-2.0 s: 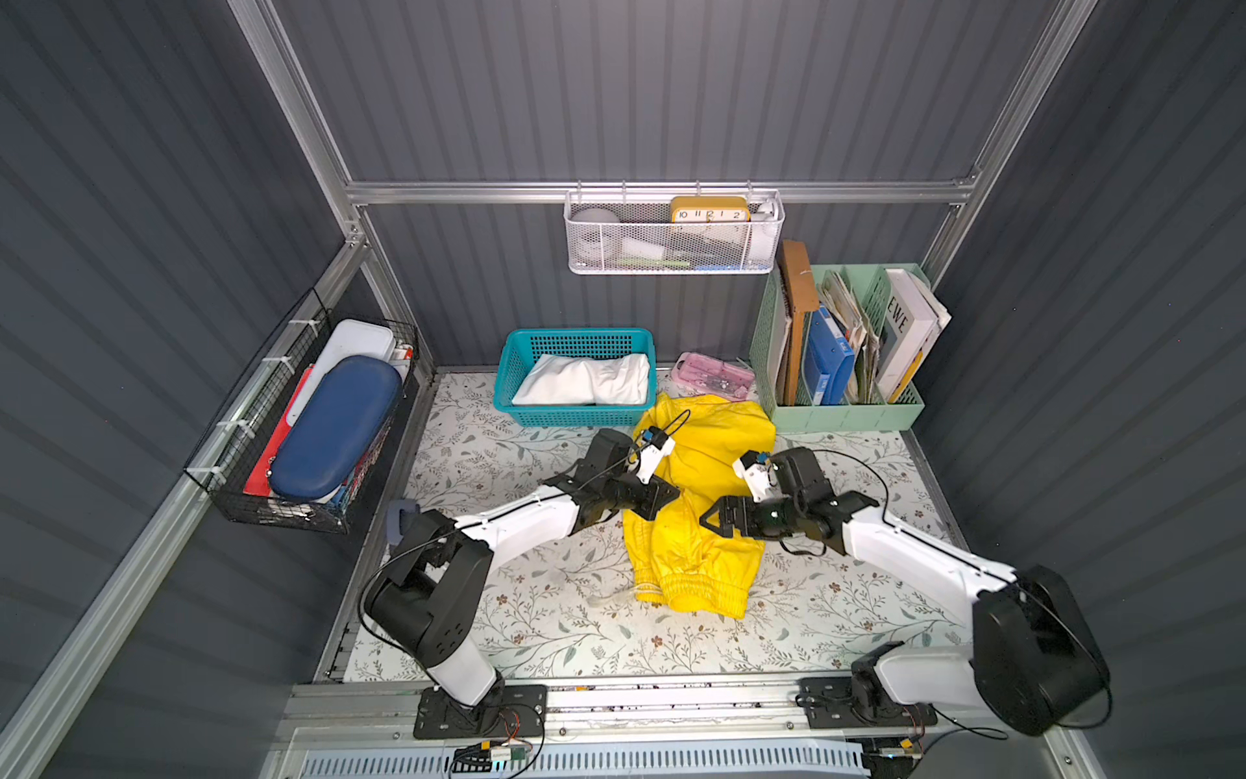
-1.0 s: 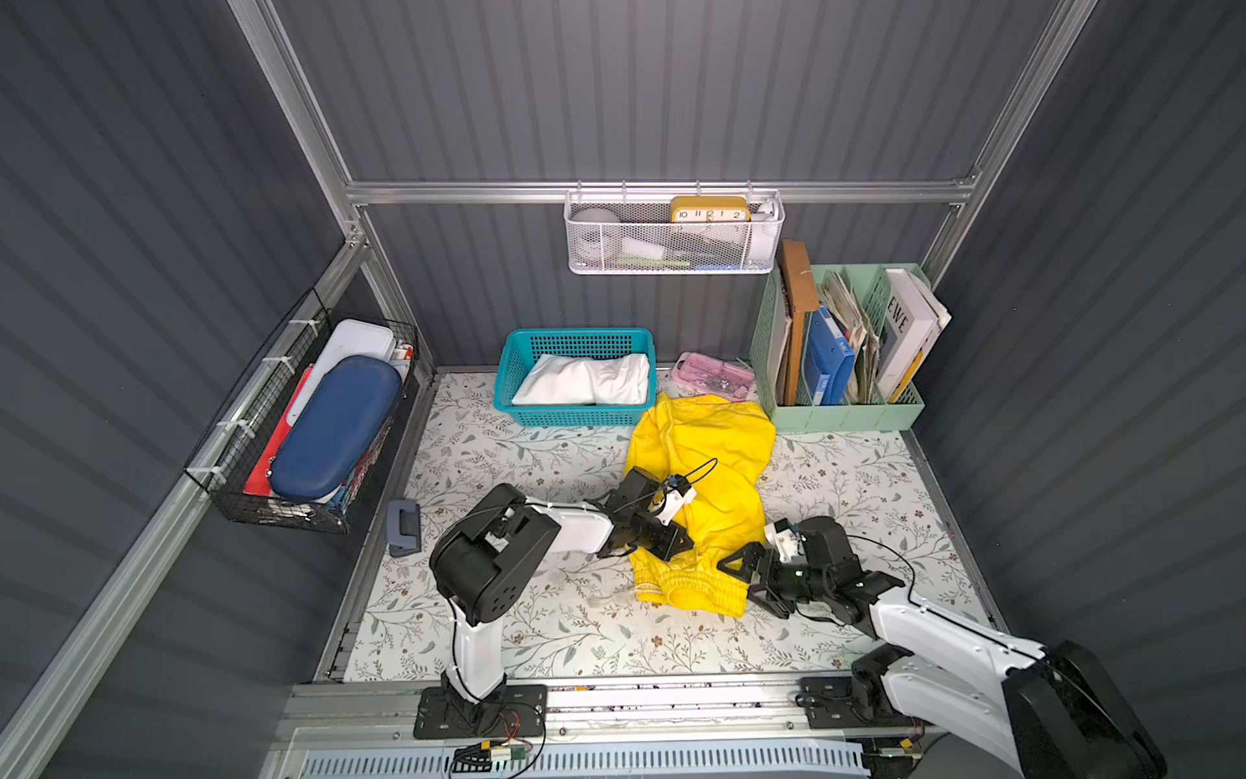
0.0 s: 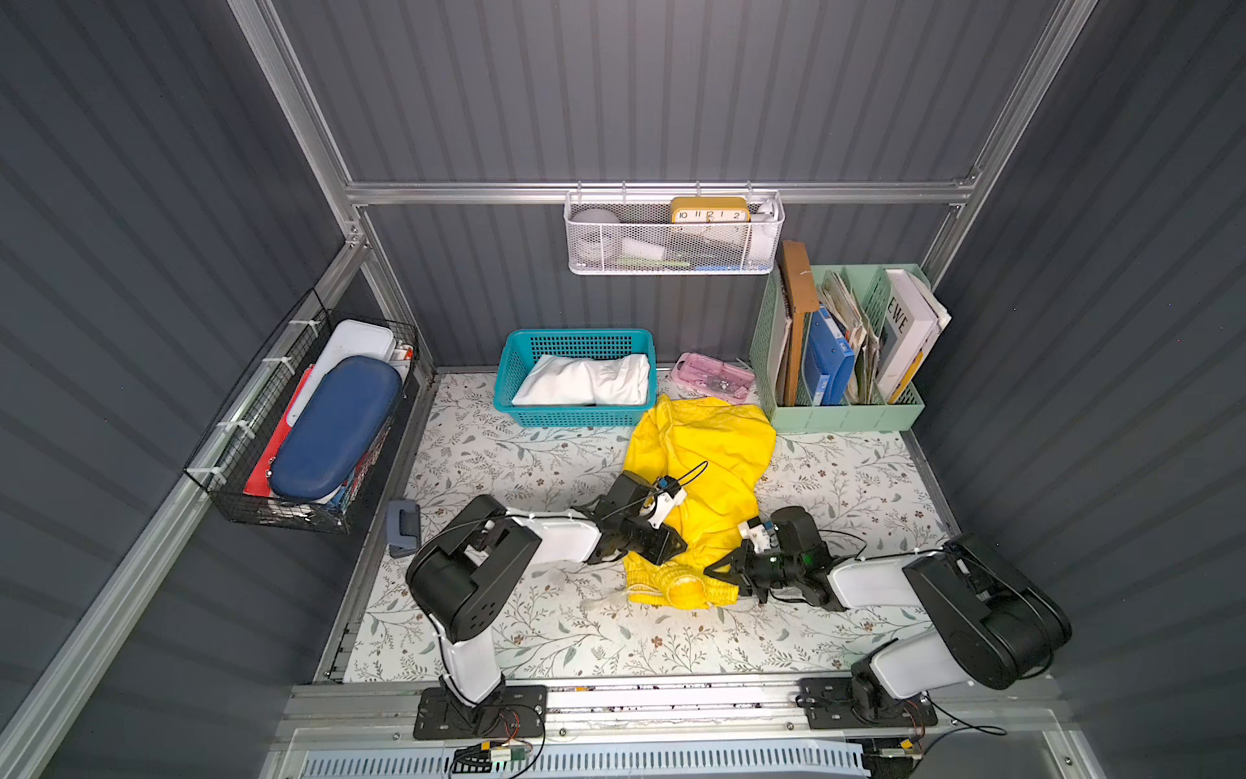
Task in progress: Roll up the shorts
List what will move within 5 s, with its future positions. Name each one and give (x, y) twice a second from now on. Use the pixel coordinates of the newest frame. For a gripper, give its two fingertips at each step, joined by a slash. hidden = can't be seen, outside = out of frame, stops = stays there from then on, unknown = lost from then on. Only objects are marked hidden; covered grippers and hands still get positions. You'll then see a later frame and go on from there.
yellow shorts: (699, 495) (699, 481) (698, 471) (697, 464) (698, 464) (699, 465) (701, 459) (705, 464) stops
robot's left gripper: (677, 541)/(685, 546) (692, 465)/(718, 509) (727, 523)/(738, 578) (710, 534)/(720, 584) (701, 531)/(715, 574) (702, 546)/(707, 559) (697, 538)/(697, 541) (707, 529)/(708, 531) (707, 533)/(708, 535) (691, 527)/(692, 528) (691, 527)/(692, 528)
robot's right gripper: (707, 573)/(708, 574) (712, 542)/(713, 544) (714, 539)/(715, 541) (715, 534)/(716, 536) (720, 534)/(721, 536) (720, 530)/(721, 532) (727, 516)/(738, 531) (765, 509)/(789, 501) (752, 527)/(777, 496) (741, 578)/(743, 529) (737, 563)/(726, 518)

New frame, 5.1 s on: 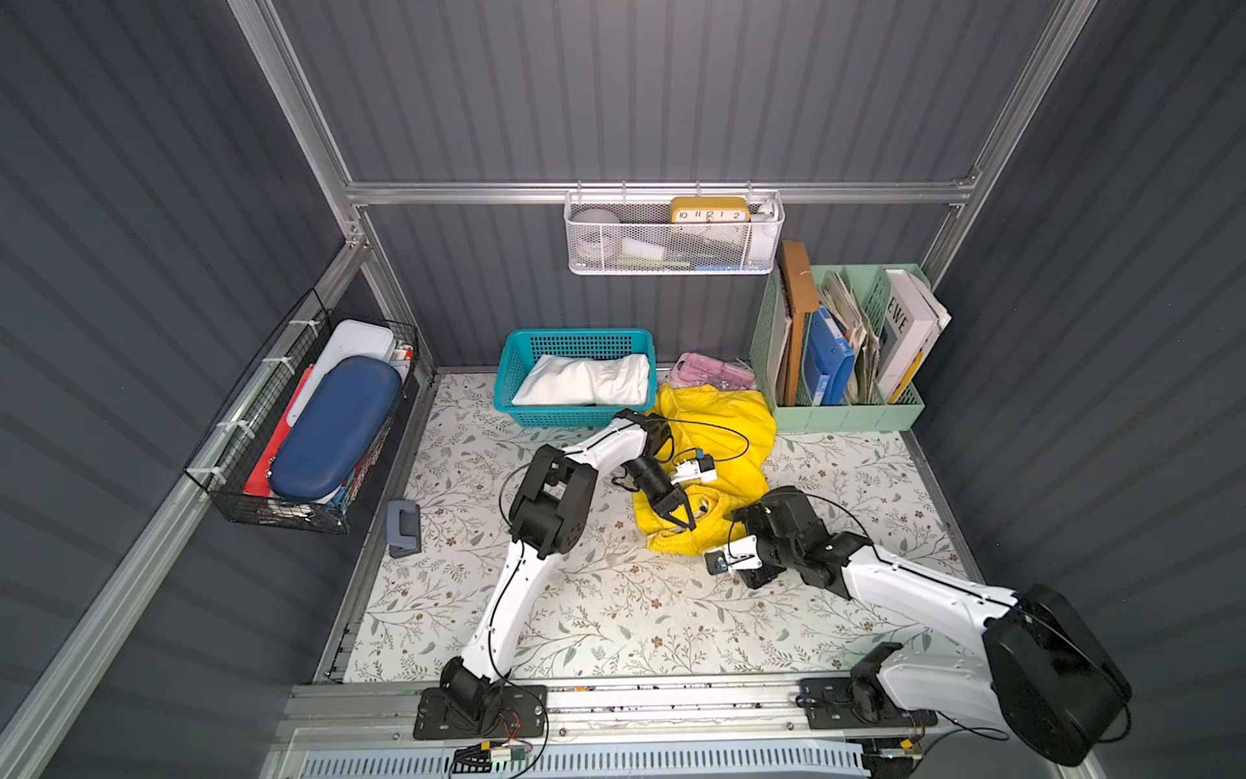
robot's left gripper: (691, 527)/(692, 528) (691, 528)/(692, 529) (690, 526)/(694, 532) (684, 511)/(694, 533) (644, 460)/(660, 491) (633, 413)/(655, 454) (664, 451)/(678, 500) (702, 485)/(708, 536) (709, 496)/(713, 545) (709, 515)/(710, 525) (710, 520)/(710, 526)
robot's right gripper: (736, 561)/(725, 517) (734, 541)/(723, 502) (724, 529)/(720, 514) (719, 527)/(718, 525) (724, 537)/(723, 535) (720, 521)/(720, 520) (728, 526)/(728, 526) (730, 523)/(731, 523) (734, 518)/(734, 518) (734, 520)/(735, 520) (743, 504)/(747, 504)

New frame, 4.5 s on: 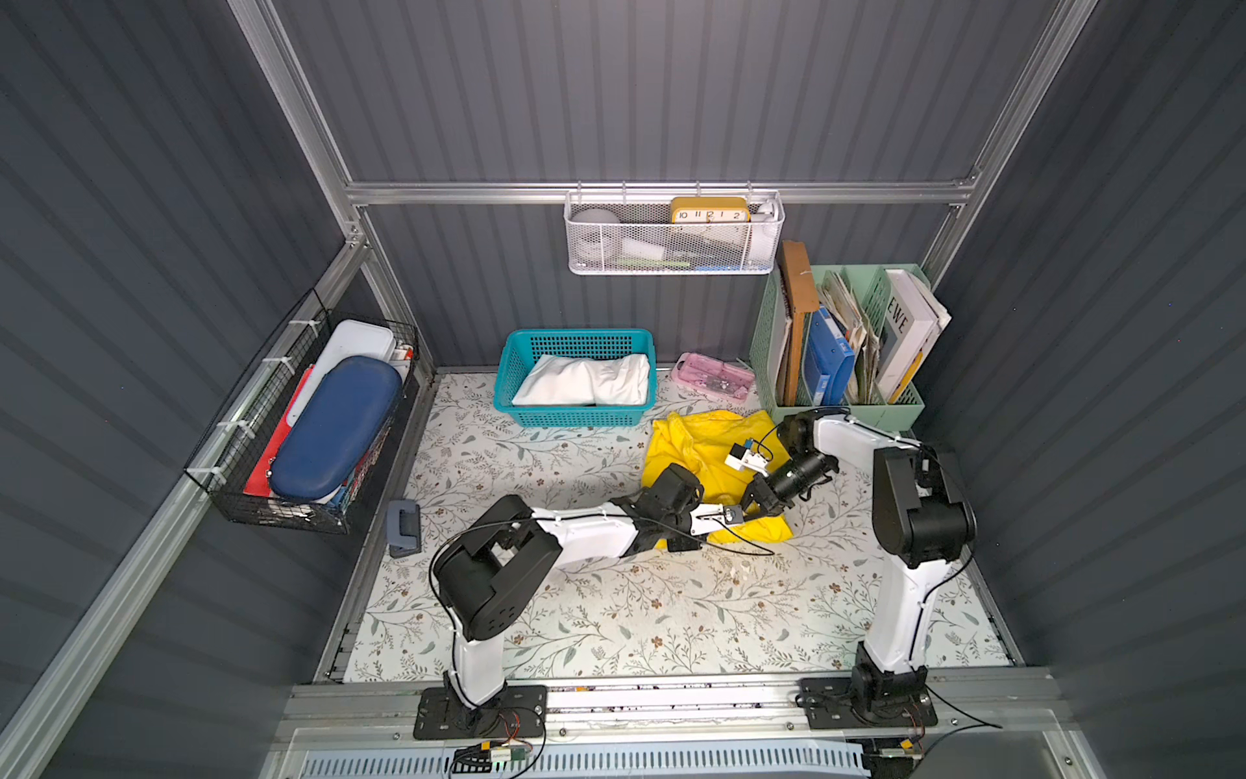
yellow shorts: (716, 479) (715, 482) (714, 486) (713, 489) (713, 489) (713, 489) (707, 486) (703, 483) (708, 482) (722, 489) (737, 495)
robot's left gripper: (709, 517)/(710, 524) (709, 520)/(710, 527) (703, 517)/(704, 523) (701, 522)/(702, 527) (699, 528)/(700, 531) (698, 534)/(700, 536) (697, 529)/(702, 536) (685, 511)/(695, 533) (640, 453)/(661, 490) (625, 417)/(649, 460) (686, 469)/(692, 519)
robot's right gripper: (734, 521)/(735, 521) (744, 502)/(748, 501) (755, 494)/(759, 487) (737, 540)/(743, 504) (737, 554)/(738, 516) (733, 556)/(729, 520) (728, 540)/(726, 528) (725, 535)/(724, 531) stops

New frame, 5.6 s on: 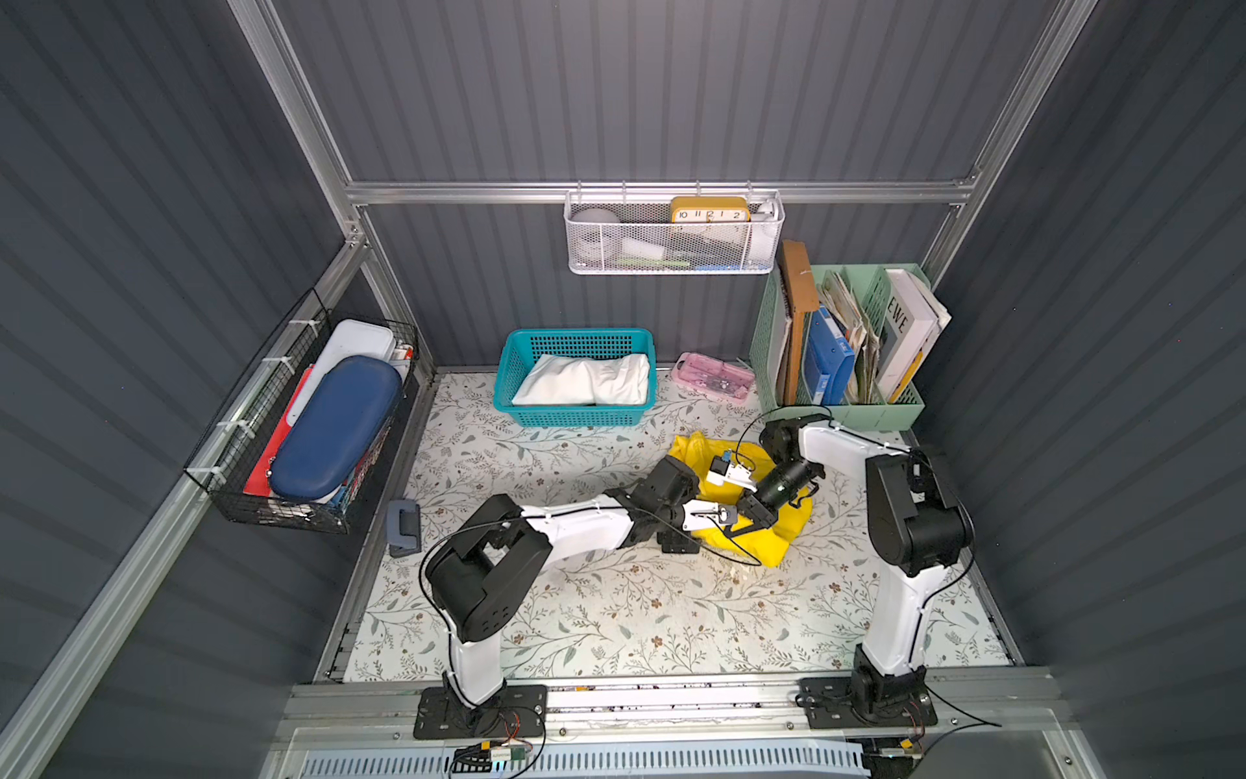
yellow shorts: (740, 499) (742, 499) (724, 499) (712, 491) (701, 483) (691, 478) (688, 481) (685, 482) (682, 482) (685, 481) (695, 492)
robot's left gripper: (699, 493)/(699, 536) (702, 511)/(702, 522) (692, 516)/(692, 526) (670, 511)/(673, 521) (681, 496)/(684, 505) (683, 496)/(686, 504) (687, 503)/(691, 510) (687, 504)/(690, 511) (685, 504)/(690, 517) (667, 489)/(680, 521) (630, 434)/(652, 471)
robot's right gripper: (726, 535)/(726, 534) (729, 529)/(729, 527) (733, 518)/(747, 488) (744, 487)/(770, 455) (738, 506)/(764, 465) (731, 525)/(748, 478) (726, 530)/(729, 483) (719, 520)/(715, 476) (715, 511)/(712, 485) (712, 507)/(711, 496) (718, 514)/(718, 503)

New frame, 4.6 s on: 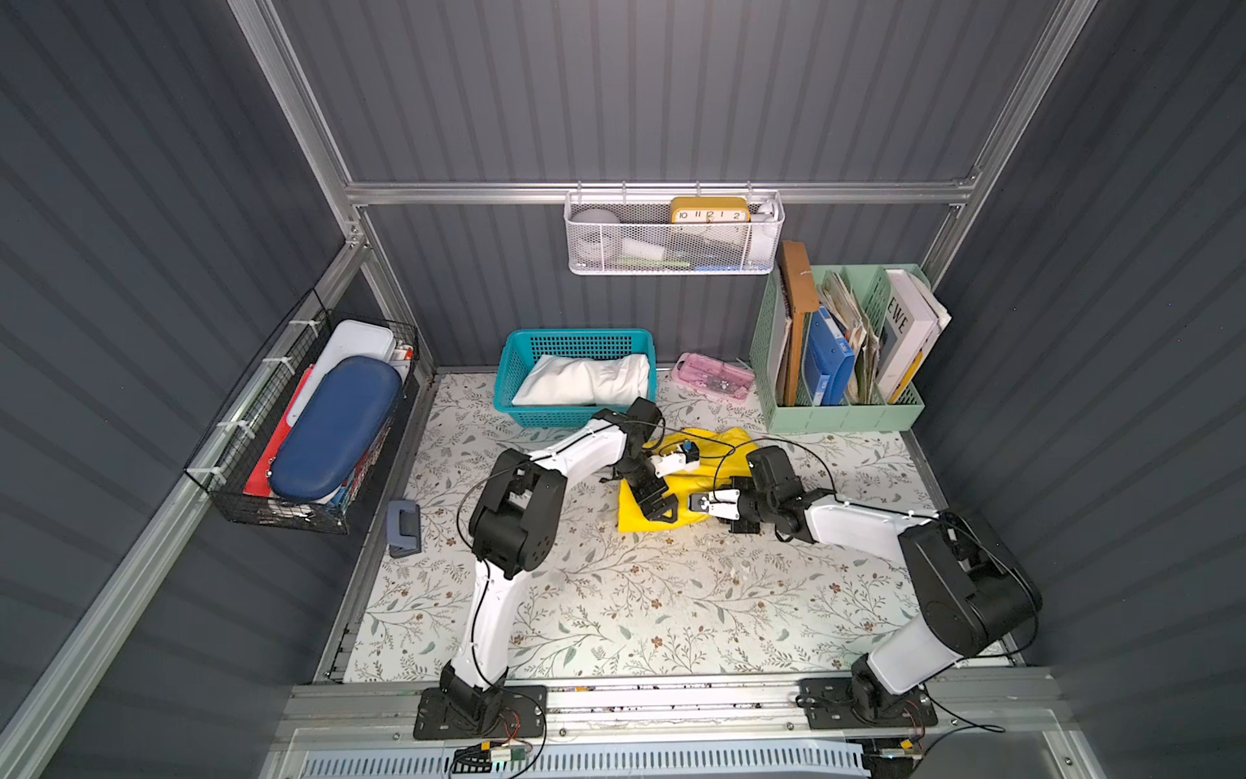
yellow shorts: (685, 481) (697, 495) (709, 507) (723, 511) (736, 515) (743, 518) (719, 515) (683, 508) (676, 497) stops
robot's left gripper: (657, 485)/(672, 517) (628, 419)/(652, 459) (647, 428)/(664, 476) (693, 476)/(696, 526) (698, 494)/(699, 540) (704, 514)/(703, 523) (687, 513)/(688, 521) (657, 505)/(658, 512) (666, 501)/(668, 507) (670, 506)/(672, 510) (672, 512)/(674, 516)
robot's right gripper: (713, 510)/(713, 498) (720, 518)/(720, 506) (725, 518)/(727, 510) (727, 518)/(729, 514) (728, 524)/(730, 520) (731, 521)/(740, 503) (744, 494)/(766, 461) (758, 481)/(790, 446) (732, 525)/(747, 478) (720, 532)/(719, 485) (712, 513)/(707, 484)

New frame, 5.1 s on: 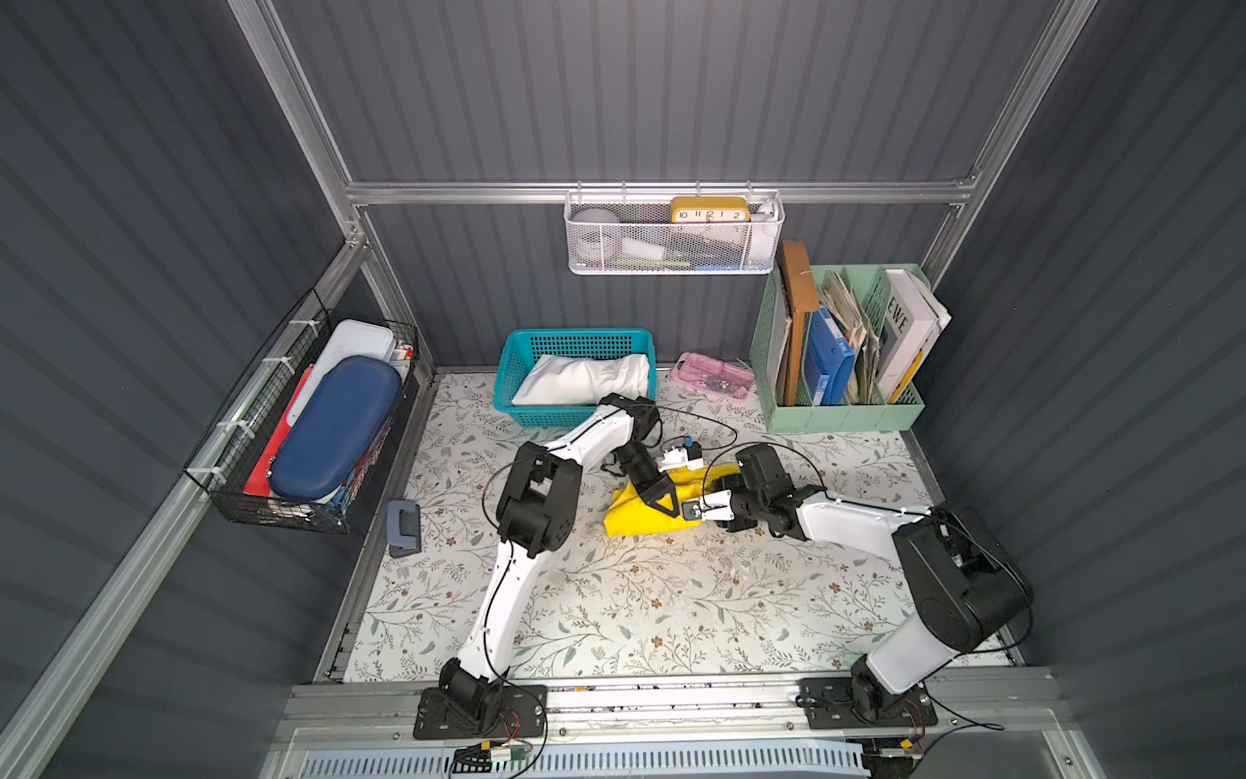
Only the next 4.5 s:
yellow shorts: (672, 501) (679, 506) (689, 512) (703, 516) (701, 518) (707, 514) (713, 518) (698, 493) (649, 404) (600, 348)
robot's left gripper: (672, 511)/(675, 517) (651, 492)/(664, 523) (630, 424)/(648, 470) (677, 482)/(676, 532) (690, 496)/(687, 544) (698, 497)/(697, 534) (701, 512)/(701, 525) (677, 495)/(678, 507) (641, 382)/(644, 395) (580, 327)/(584, 339)
robot's right gripper: (711, 508)/(708, 490) (710, 512)/(709, 505) (715, 523)/(715, 517) (717, 526)/(718, 521) (719, 527)/(720, 523) (722, 527)/(722, 523) (724, 526)/(725, 522) (739, 485)/(762, 452) (756, 465)/(790, 435) (746, 462)/(778, 432)

